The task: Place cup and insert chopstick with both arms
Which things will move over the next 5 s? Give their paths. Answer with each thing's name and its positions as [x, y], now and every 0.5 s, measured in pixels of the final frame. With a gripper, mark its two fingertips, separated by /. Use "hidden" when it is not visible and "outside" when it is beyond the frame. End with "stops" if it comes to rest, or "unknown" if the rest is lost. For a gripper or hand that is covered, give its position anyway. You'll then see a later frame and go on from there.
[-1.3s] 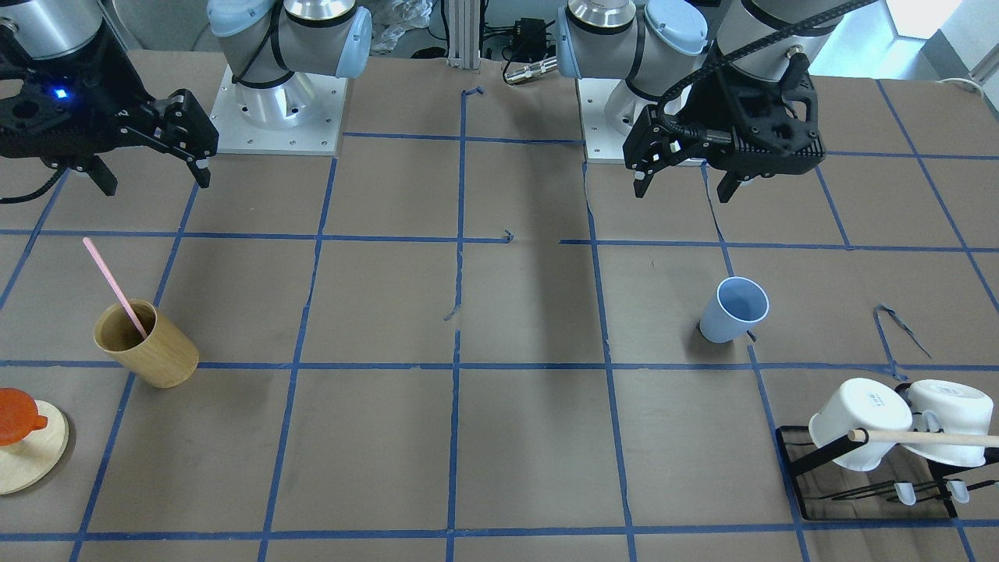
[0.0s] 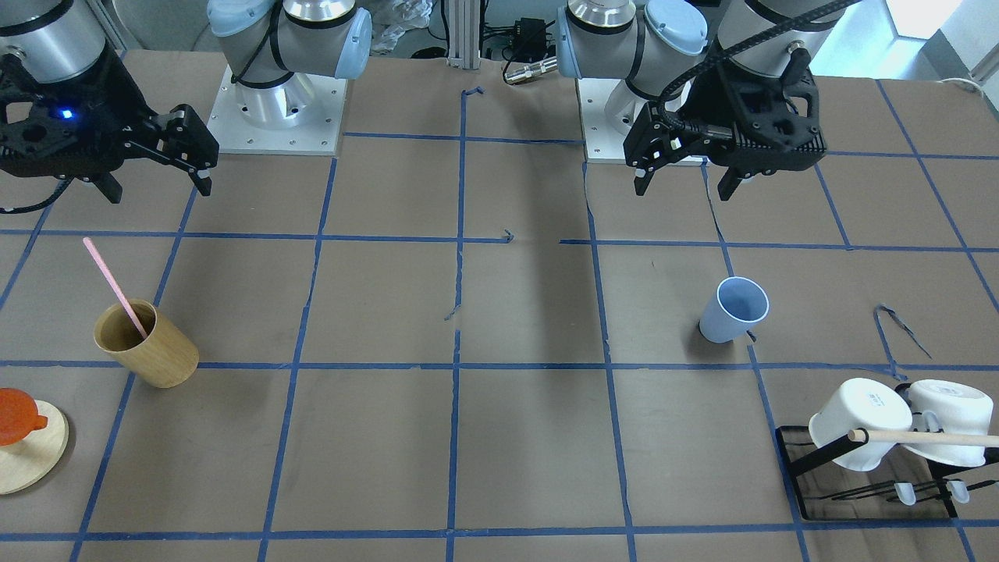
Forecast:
light blue cup: [734, 309] [734, 309] [734, 309] [734, 309] [734, 309] [734, 309] [734, 309] [728, 309] [680, 315] [619, 323] [558, 330]
pink chopstick: [126, 306] [126, 306] [126, 306] [126, 306] [126, 306] [126, 306] [126, 306] [117, 306] [120, 288] [128, 265] [136, 241]
robot's left gripper: [718, 194]/[642, 191] [718, 194]/[642, 190] [717, 193]/[641, 189] [719, 198]/[645, 192] [745, 239]/[683, 230] [743, 277]/[687, 270] [736, 288]/[685, 282] [715, 291]/[699, 289] [717, 291]/[715, 291] [659, 305]/[656, 305] [530, 312]/[527, 312]
robot's right gripper: [207, 195]/[128, 201] [167, 214]/[95, 216] [145, 225]/[75, 232] [131, 239]/[66, 249] [132, 248]/[73, 258] [130, 253]/[86, 261] [115, 256]/[103, 258] [104, 255]/[98, 256] [83, 230]/[76, 231] [80, 184]/[73, 185] [118, 162]/[110, 163]

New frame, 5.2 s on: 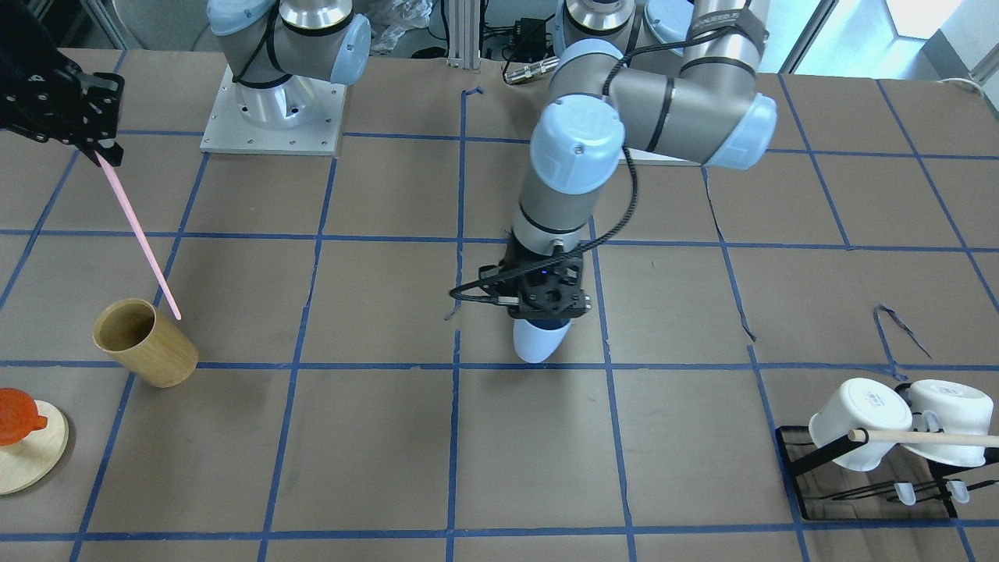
light blue cup: [540, 333] [503, 319] [465, 306] [446, 300] stops
pink chopstick: [139, 234] [180, 231] [221, 228] [273, 228] [336, 232] [399, 237] [438, 244] [444, 256] [438, 266] [427, 270] [427, 270]
robot's left gripper: [491, 303]/[488, 303] [448, 281]/[430, 279] [493, 295]/[436, 287] [616, 296]/[548, 286] [692, 232]/[618, 224] [711, 202]/[634, 198] [714, 197]/[637, 199] stops
robot's right gripper: [144, 161]/[136, 161] [188, 161]/[179, 162] [206, 161]/[198, 162] [265, 154]/[258, 155] [364, 154]/[357, 154] [426, 177]/[419, 177] [430, 179]/[424, 180] [440, 208]/[434, 209] [447, 211]/[424, 214] [457, 211]/[393, 216] [393, 225]/[315, 230]

